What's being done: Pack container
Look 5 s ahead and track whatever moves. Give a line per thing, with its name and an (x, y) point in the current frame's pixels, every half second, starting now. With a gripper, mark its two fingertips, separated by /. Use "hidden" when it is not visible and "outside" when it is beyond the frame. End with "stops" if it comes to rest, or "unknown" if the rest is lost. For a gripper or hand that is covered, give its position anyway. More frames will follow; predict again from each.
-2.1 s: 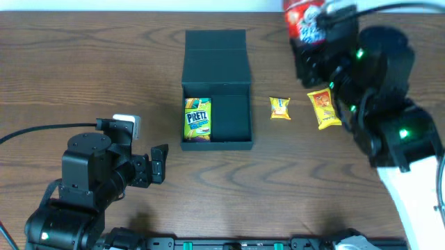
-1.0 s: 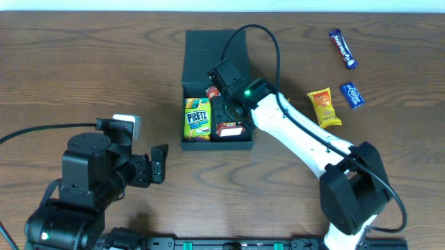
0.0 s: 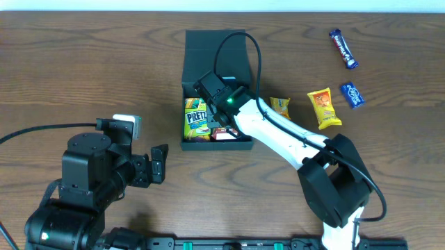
blue Dairy Milk bar: (343, 49) (343, 49) (343, 49) (343, 49) (343, 49) (343, 49) hidden (343, 49) (343, 49) (345, 49) (349, 41)
right gripper: (209, 120)/(236, 117) (207, 119)/(237, 116) (202, 119)/(241, 117) (223, 95)/(261, 93) (247, 78)/(286, 76) (283, 64)/(322, 62) (316, 49)/(352, 50) (327, 51)/(360, 54) (331, 58)/(357, 61) (337, 62)/(353, 64) (344, 54)/(353, 56)

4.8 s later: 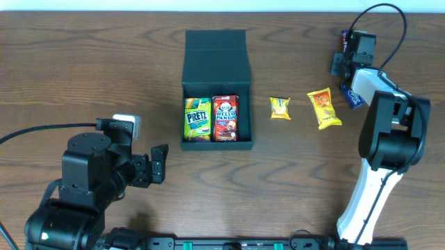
blue Dairy Milk bar: (346, 50) (354, 27) (331, 18) (263, 68) hidden hidden hidden (243, 119) stops
right gripper: (341, 61)/(350, 62) (348, 43)/(357, 45) (327, 40)/(337, 41) (265, 83)/(275, 80) (246, 110)/(255, 108) (235, 126)/(244, 125) (236, 127)/(245, 126) (241, 113)/(256, 113) (276, 87)/(296, 93) (308, 67)/(330, 75) (315, 64)/(339, 71)

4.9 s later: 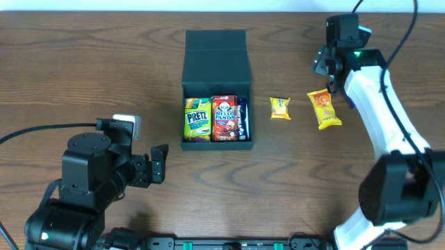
long yellow-orange snack packet: (324, 108) (324, 108) (324, 108) (324, 108) (323, 108) (321, 110) (320, 102) (311, 91) (264, 87) (216, 83) (204, 86)
right gripper: (316, 62)/(338, 70) (314, 68)/(341, 74) (309, 87)/(341, 87) (305, 100)/(337, 99) (307, 99)/(334, 99) (310, 102)/(328, 100) (311, 95)/(326, 92) (303, 84)/(317, 81) (258, 86)/(268, 78) (213, 88)/(220, 76) (201, 94)/(208, 80)

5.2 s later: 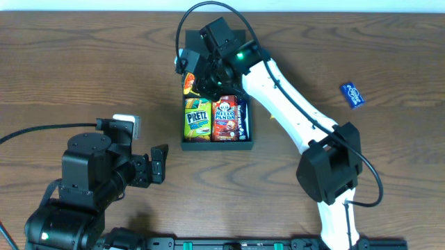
long yellow-orange snack packet: (202, 88) (199, 101) stops
right gripper: (200, 97)/(207, 83) (197, 108)/(204, 94) (198, 108)/(205, 93) (199, 105)/(206, 90) (199, 109)/(206, 96) (200, 106)/(207, 92) (215, 89)/(223, 76) (262, 79)/(277, 73) (274, 94)/(294, 92) (270, 104)/(293, 104) (271, 106)/(291, 106)

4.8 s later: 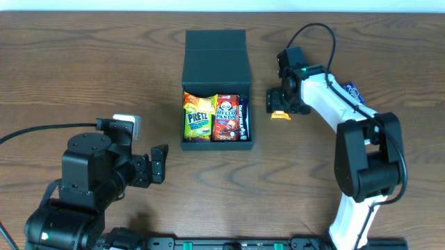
small yellow candy packet: (280, 108) (280, 108) (280, 108) (281, 108) (282, 101) (265, 69) (221, 106) (195, 128) stops
right gripper: (270, 106)/(291, 106) (272, 105)/(289, 105) (271, 106)/(290, 106) (275, 107)/(287, 107) (275, 99)/(287, 98) (261, 72)/(272, 65) (228, 99)/(234, 90) (207, 118)/(212, 106) (204, 124)/(209, 111) (200, 129)/(205, 119) (198, 134)/(203, 123)

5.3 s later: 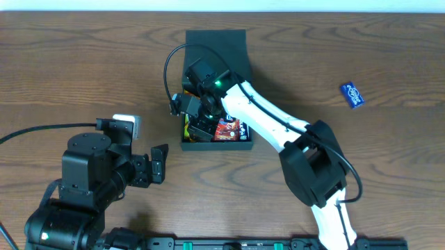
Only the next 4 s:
right gripper: (197, 136)/(202, 126) (197, 132)/(202, 122) (198, 130)/(203, 121) (202, 129)/(206, 119) (207, 128)/(209, 118) (211, 122)/(214, 112) (215, 109)/(220, 99) (275, 81)/(286, 72) (351, 78)/(366, 75)

